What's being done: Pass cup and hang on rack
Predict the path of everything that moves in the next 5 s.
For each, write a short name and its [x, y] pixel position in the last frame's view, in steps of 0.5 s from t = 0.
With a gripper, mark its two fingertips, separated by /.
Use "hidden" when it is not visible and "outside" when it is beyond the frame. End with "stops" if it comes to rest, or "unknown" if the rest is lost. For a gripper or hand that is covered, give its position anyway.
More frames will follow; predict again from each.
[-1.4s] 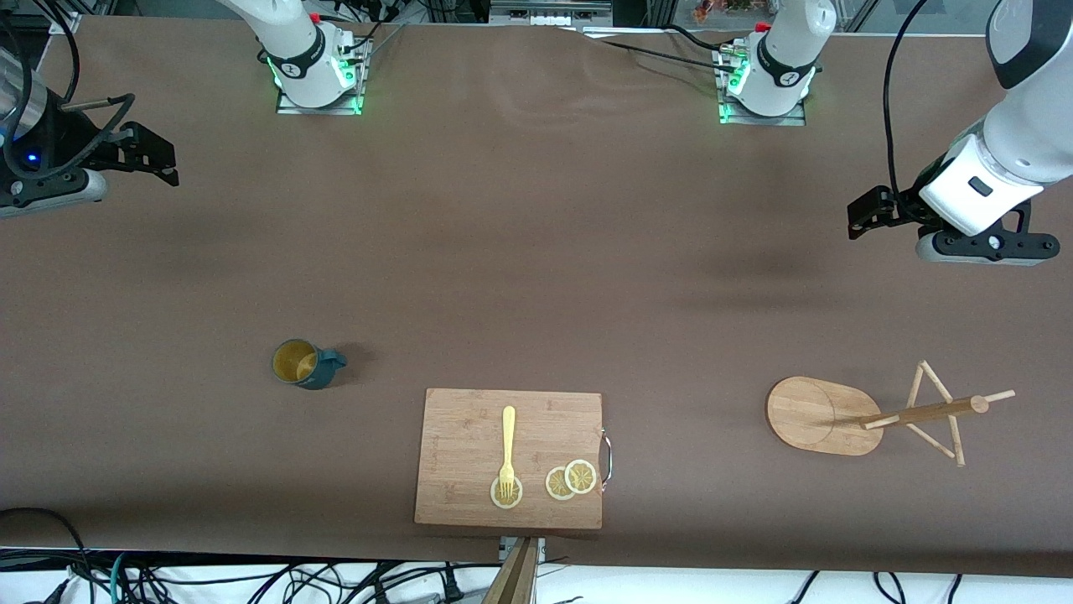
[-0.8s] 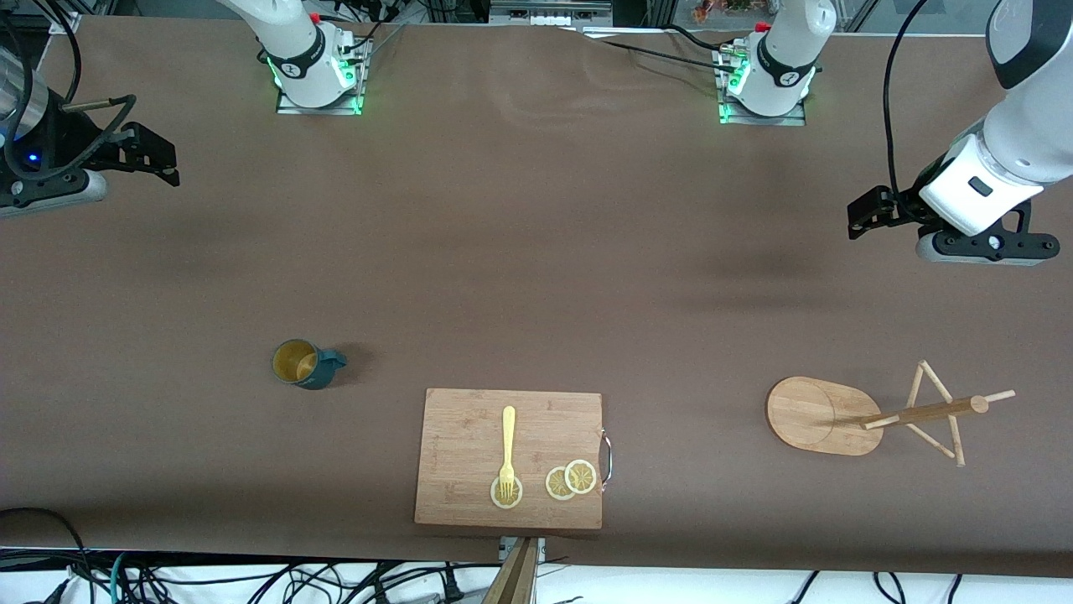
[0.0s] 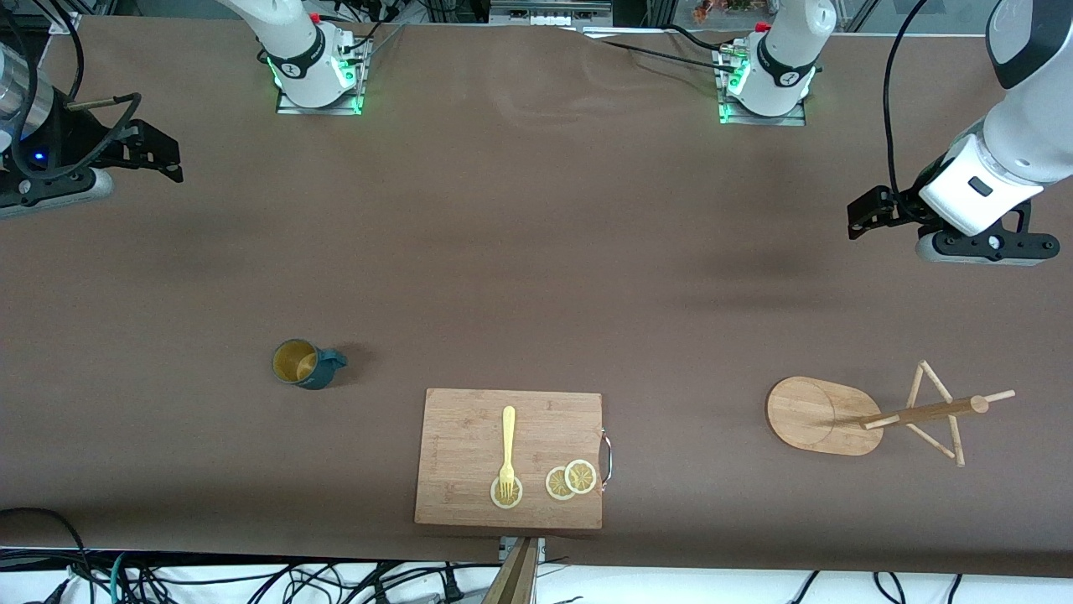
teal mug with yellow interior: [305, 364] [305, 364] [305, 364] [305, 364] [305, 364] [305, 364] [305, 364] [309, 364] [327, 364] [404, 347] [531, 311]
robot's right gripper: [107, 191]/[177, 177] [106, 187]/[176, 173] [107, 184]/[177, 171] [137, 231]/[202, 219] [198, 335]/[253, 325] [228, 368]/[277, 360] [243, 371]/[284, 364] [271, 367]/[289, 365] [293, 367]/[295, 366] [368, 350]/[370, 350] [503, 309]/[505, 309]

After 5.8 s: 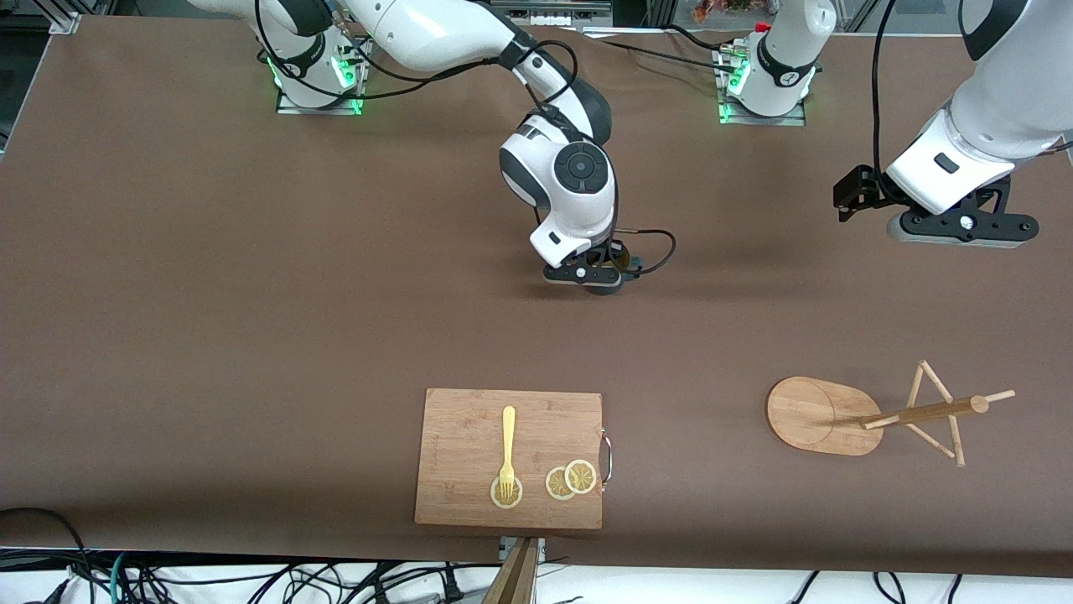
robot's left gripper: [843, 214]/[912, 219] [838, 212]/[906, 218] [833, 207]/[900, 213] [827, 189]/[890, 210] [803, 183]/[849, 224] [757, 206]/[781, 256] [704, 241]/[706, 290] [654, 244]/[656, 288] [643, 256]/[645, 297] [638, 261]/[642, 300] [629, 270]/[631, 296]
robot's right gripper: [585, 264]/[587, 264] [584, 278]/[586, 278] [568, 273]/[593, 275] [530, 257]/[575, 261] [332, 283]/[389, 292] [191, 240]/[252, 247] [161, 220]/[222, 225] [134, 223]/[198, 227] [116, 227]/[184, 232] [120, 226]/[188, 230] [126, 216]/[192, 220]

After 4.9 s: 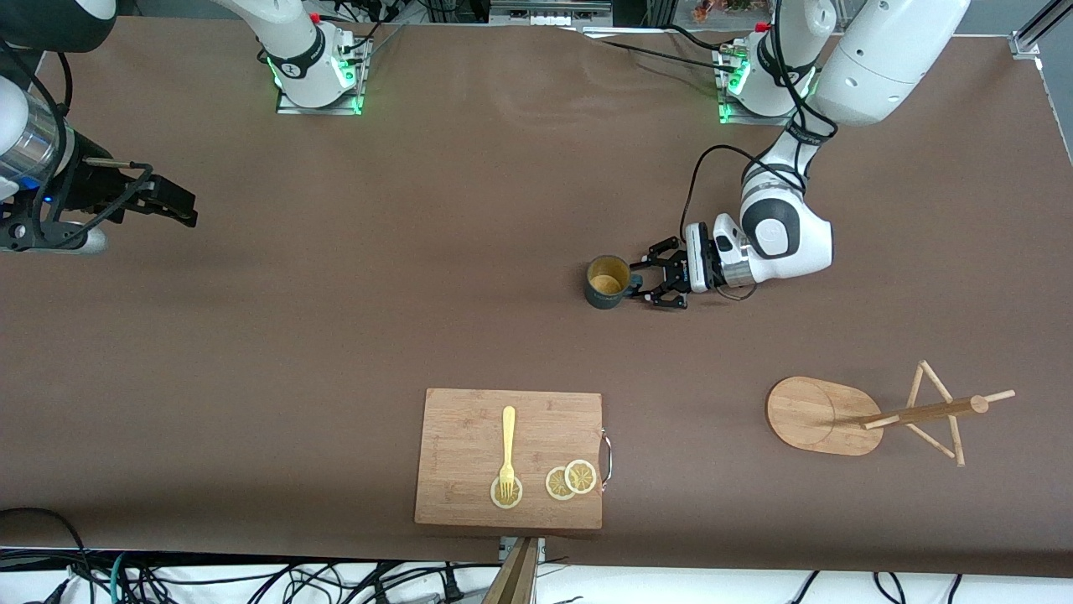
teal mug with yellow interior: [610, 282] [605, 282] [625, 284] [645, 287] [715, 279] [800, 279] [842, 293] [880, 312] [901, 333] [917, 350] [932, 366]
robot's left gripper: [631, 269]/[633, 296] [624, 279]/[625, 292] [621, 280]/[622, 290] [660, 280]/[660, 290] [729, 269]/[728, 280] [815, 264]/[812, 274] [856, 276]/[851, 282] [899, 289]/[892, 293] [920, 311]/[911, 311] [933, 332]/[923, 330] [953, 342]/[942, 340]

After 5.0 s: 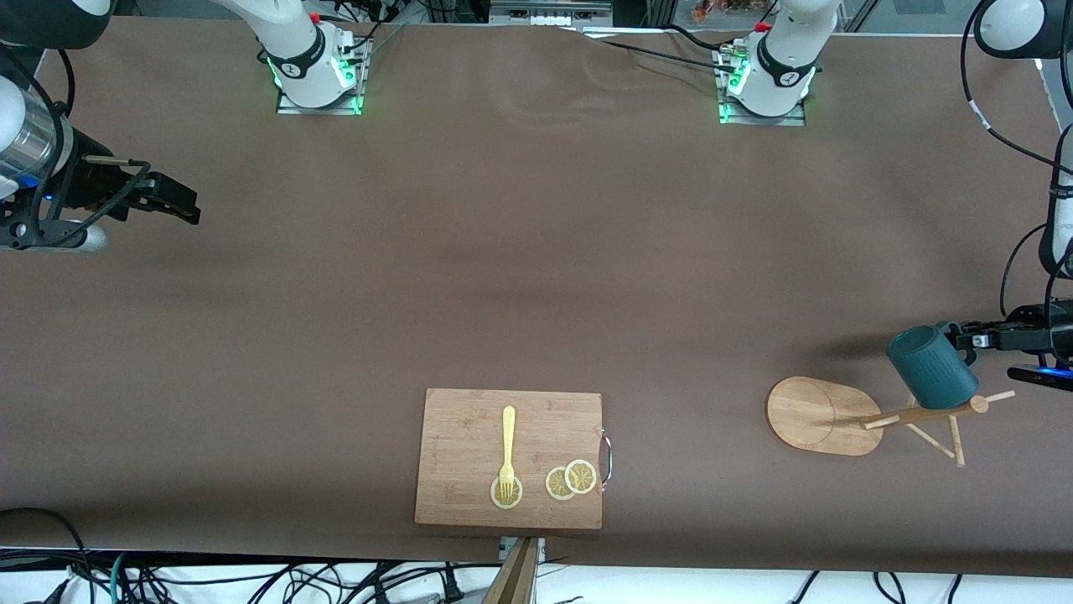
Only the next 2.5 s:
robot's left gripper: [953, 341]/[942, 339] [949, 344]/[936, 342] [991, 330]/[948, 326] [973, 274]/[966, 275] [922, 246]/[969, 258] [870, 241]/[934, 255]

